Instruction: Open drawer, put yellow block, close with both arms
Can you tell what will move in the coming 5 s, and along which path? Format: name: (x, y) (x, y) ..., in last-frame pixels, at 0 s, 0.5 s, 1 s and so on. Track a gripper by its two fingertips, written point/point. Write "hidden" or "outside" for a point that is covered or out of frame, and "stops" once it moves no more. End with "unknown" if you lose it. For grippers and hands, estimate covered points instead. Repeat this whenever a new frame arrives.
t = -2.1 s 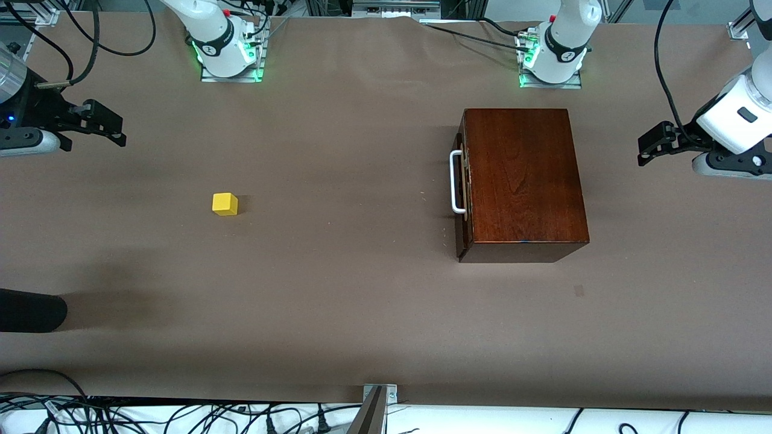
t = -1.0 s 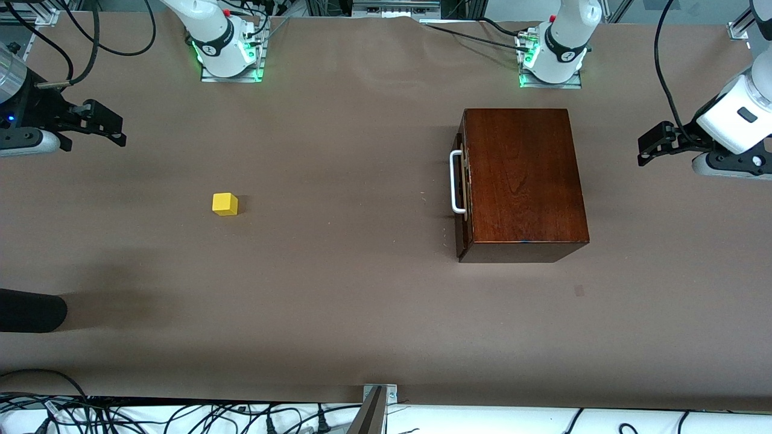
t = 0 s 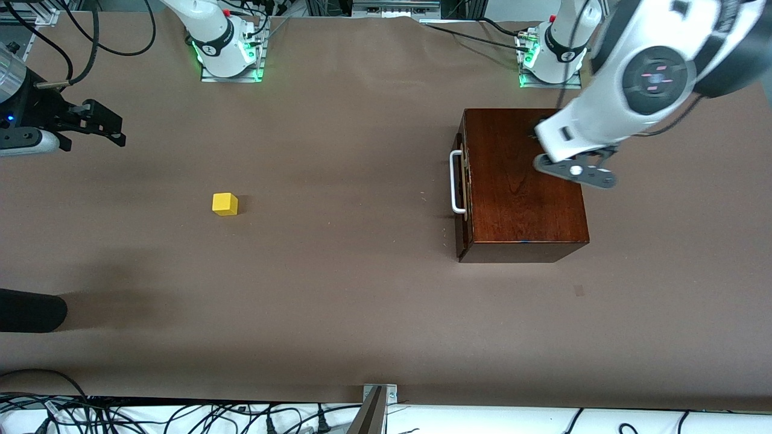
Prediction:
wooden drawer with white handle: (486, 183) (486, 183) (486, 183) (486, 183) (485, 183) (477, 183) (456, 183) (447, 183) stops
robot's left gripper: (540, 137)/(583, 150) (458, 155)/(498, 160) (426, 166)/(461, 166) (426, 172)/(461, 172) (422, 179)/(456, 178) (409, 184)/(442, 183) (387, 182)/(421, 181) (376, 181)/(410, 180) (381, 179)/(417, 177) (455, 157)/(497, 153) (572, 170)/(621, 172)
robot's right gripper: (71, 146)/(121, 142) (71, 146)/(121, 142) (71, 146)/(121, 142) (71, 146)/(121, 142) (72, 146)/(122, 142) (73, 146)/(123, 142) (75, 142)/(124, 138) (75, 142)/(125, 138) (81, 152)/(131, 146) (95, 168)/(143, 163) (125, 195)/(167, 189)

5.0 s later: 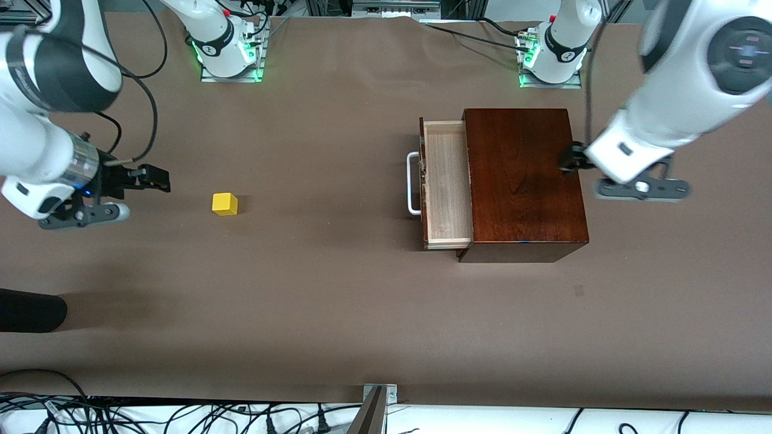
yellow block: (224, 204) (224, 204) (224, 204) (224, 204) (224, 204) (224, 205) (224, 208) (239, 205) (302, 185) (365, 165) (411, 150)
robot's left gripper: (569, 169)/(618, 171) (633, 175)/(684, 175) (647, 156)/(698, 160) (640, 155)/(692, 160) stops
robot's right gripper: (124, 195)/(166, 188) (150, 206)/(190, 200) (184, 212)/(219, 207) (203, 206)/(234, 203) (206, 200)/(237, 198) (214, 200)/(237, 199) (215, 206)/(233, 205) (216, 204)/(235, 201) (247, 198)/(268, 190) (339, 175)/(356, 160) (416, 149)/(424, 132)

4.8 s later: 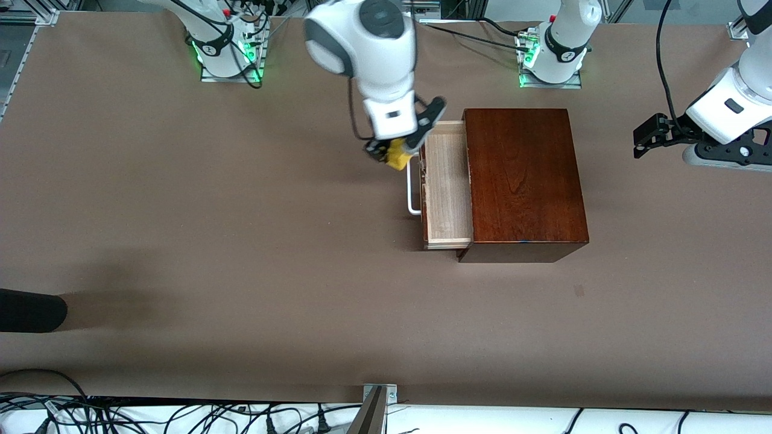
yellow block: (398, 154) (426, 146) (444, 144) (446, 150) (444, 155) (442, 157) stops
robot's left gripper: (638, 153)/(689, 158) (638, 153)/(689, 158) (638, 153)/(689, 158) (638, 153)/(689, 158) (638, 153)/(689, 158) (638, 153)/(689, 158) (638, 153)/(689, 158) (638, 153)/(689, 158) (638, 153)/(689, 158) (638, 152)/(689, 158) (632, 139)/(681, 154)
robot's right gripper: (384, 160)/(396, 144) (431, 147)/(435, 130) (435, 155)/(436, 138) (439, 161)/(436, 145) (436, 168)/(433, 152) (434, 170)/(431, 154) (434, 171)/(431, 155) (434, 180)/(430, 152) (442, 165)/(441, 135) (401, 180)/(410, 145) (296, 228)/(325, 190)

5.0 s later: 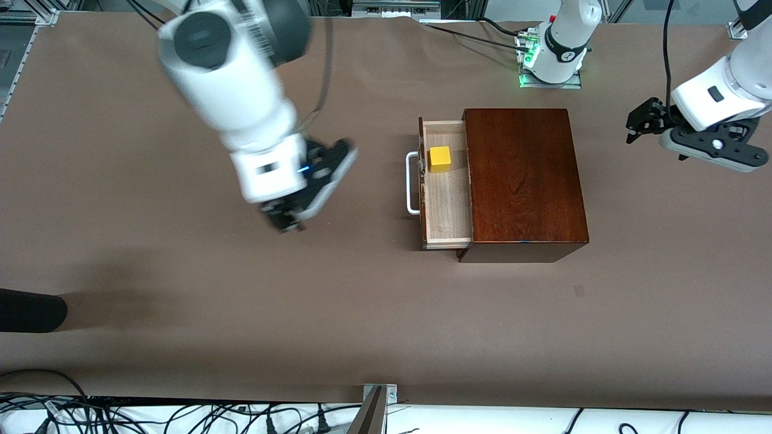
wooden drawer with white handle: (445, 183) (445, 183) (445, 183) (445, 183) (445, 183) (446, 183) (457, 183) (476, 183) (485, 183) stops
robot's left gripper: (632, 139)/(681, 154) (566, 123)/(604, 149) (464, 112)/(488, 146) (415, 153)/(427, 189) (395, 157)/(395, 191) (402, 166)/(399, 198) (419, 165)/(415, 197) (444, 163)/(441, 197) (452, 164)/(450, 197) (457, 155)/(459, 191) (543, 153)/(566, 194)
robot's right gripper: (301, 227)/(329, 189) (169, 209)/(214, 178) (108, 159)/(158, 141) (88, 150)/(137, 140) (76, 147)/(126, 143) stops

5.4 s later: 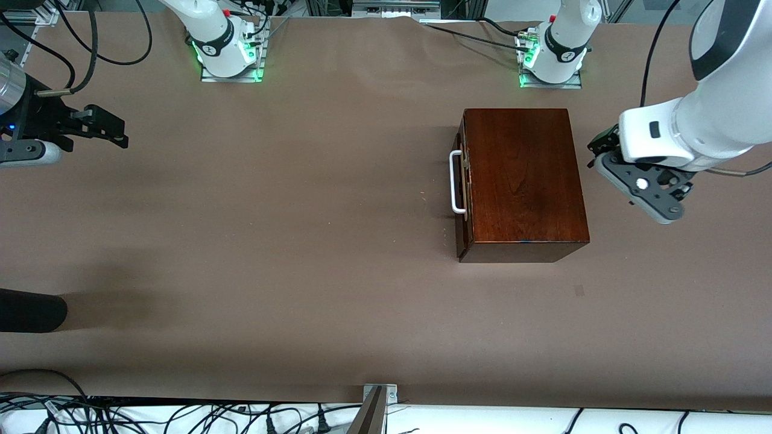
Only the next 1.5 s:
robot's left gripper: (596, 165)/(635, 198) (624, 165)/(678, 172) (652, 165)/(703, 164) (639, 163)/(688, 161)

